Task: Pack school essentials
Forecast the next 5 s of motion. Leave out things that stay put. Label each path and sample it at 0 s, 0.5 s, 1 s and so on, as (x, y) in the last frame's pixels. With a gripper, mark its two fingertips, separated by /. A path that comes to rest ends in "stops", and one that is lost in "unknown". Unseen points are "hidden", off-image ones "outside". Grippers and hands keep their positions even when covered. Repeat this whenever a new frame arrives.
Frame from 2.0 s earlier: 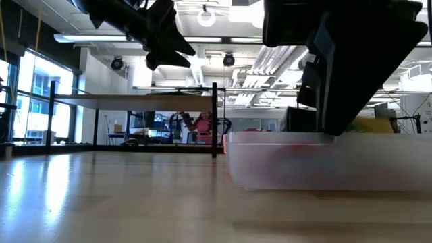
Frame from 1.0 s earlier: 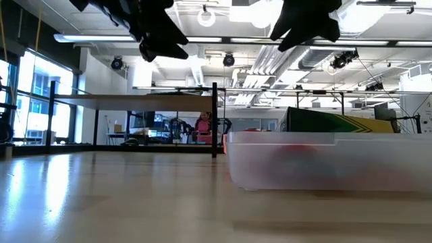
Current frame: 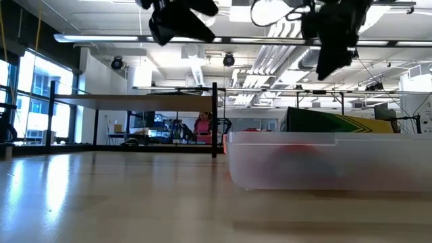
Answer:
green and yellow crayon box: (336, 130) (336, 130) (336, 130) (336, 130) (336, 130) (336, 130) (336, 130) (337, 129) (338, 129) (347, 129) (354, 130)
robot's left gripper: (217, 37)/(221, 18) (215, 67)/(210, 43) (244, 93)/(229, 88) (250, 112)/(231, 113) (256, 116)/(241, 118) (254, 115)/(234, 109) (254, 115)/(232, 107) (253, 116)/(230, 108) (252, 119)/(231, 110) (257, 151)/(246, 155) (268, 142)/(262, 144)
robot's right gripper: (317, 73)/(319, 79) (311, 92)/(313, 99) (301, 92)/(305, 97) (306, 95)/(311, 101) (319, 119)/(324, 122) (323, 133)/(327, 135) (320, 140)/(324, 142) (321, 145)/(325, 148) (322, 145)/(326, 148) (322, 145)/(326, 148) (326, 126)/(329, 130)

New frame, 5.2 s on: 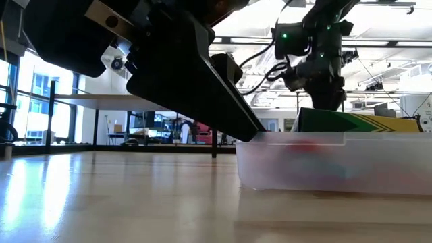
translucent pencil case with orange lid: (340, 161) (340, 161) (335, 160) (331, 158) (327, 155) (324, 149) (322, 140) (321, 134) (313, 124) (307, 126) (300, 128)
green and yellow crayon box: (355, 130) (355, 130) (352, 129) (350, 129) (349, 129) (350, 128) (343, 129) (337, 130) (305, 133) (300, 134) (295, 134)
robot's left gripper: (266, 144)/(262, 145) (266, 143)/(262, 144) (267, 143)/(265, 143) (268, 143)/(265, 143) (267, 143)/(266, 143) (264, 145)/(264, 144) (264, 145)/(265, 144) (264, 144)/(267, 143) (262, 143)/(268, 142) (264, 142)/(271, 140) (268, 117)/(275, 112)
robot's right gripper: (320, 124)/(324, 127) (323, 144)/(326, 146) (327, 142)/(331, 146) (316, 129)/(320, 133) (315, 110)/(317, 116) (320, 103)/(322, 109) (312, 85)/(314, 92) (319, 80)/(322, 87) (312, 63)/(315, 72) (314, 69)/(318, 77) (312, 72)/(316, 78)

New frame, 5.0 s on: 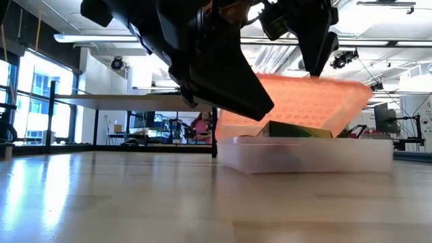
translucent pencil case with orange lid: (300, 128) (303, 144) (303, 144) (303, 144) (294, 145) (277, 144) stops
robot's left gripper: (268, 117)/(275, 112) (260, 123)/(266, 118) (218, 91)/(221, 87) (181, 97)/(181, 95) (154, 111)/(153, 111) (146, 114)/(144, 114) (161, 108)/(161, 108) (219, 77)/(221, 73) (231, 105)/(235, 103) (230, 118)/(233, 118) (223, 124)/(225, 125)
robot's right gripper: (312, 72)/(316, 78) (312, 75)/(317, 80) (294, 88)/(300, 94) (296, 122)/(302, 124) (287, 135)/(294, 137) (264, 122)/(275, 126) (269, 111)/(279, 114) (274, 114)/(283, 115) (273, 122)/(282, 122) (281, 128)/(289, 128) (287, 128)/(295, 128)

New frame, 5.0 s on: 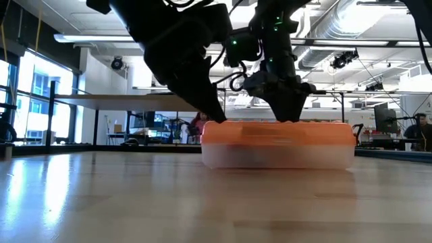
robot's left gripper: (223, 124)/(225, 125) (221, 125)/(223, 126) (222, 113)/(224, 113) (221, 61)/(222, 56) outside outside outside outside (95, 23)/(90, 15) (96, 44)/(91, 37) (95, 43)/(90, 37)
robot's right gripper: (287, 128)/(295, 128) (290, 128)/(298, 128) (293, 121)/(300, 121) (290, 74)/(298, 78) (295, 25)/(301, 33) (301, 17)/(307, 24) (321, 61)/(328, 68) (330, 50)/(335, 60) (334, 45)/(336, 57) (349, 30)/(348, 43) (360, 27)/(357, 39)

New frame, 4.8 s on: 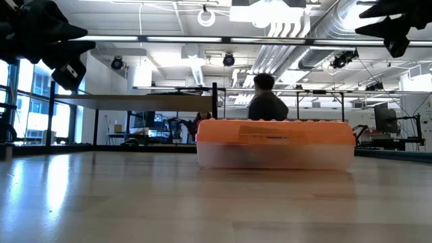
robot's right gripper: (358, 18)/(355, 31) (360, 29)/(355, 41) (361, 40)/(353, 53) (374, 42)/(360, 56) stops

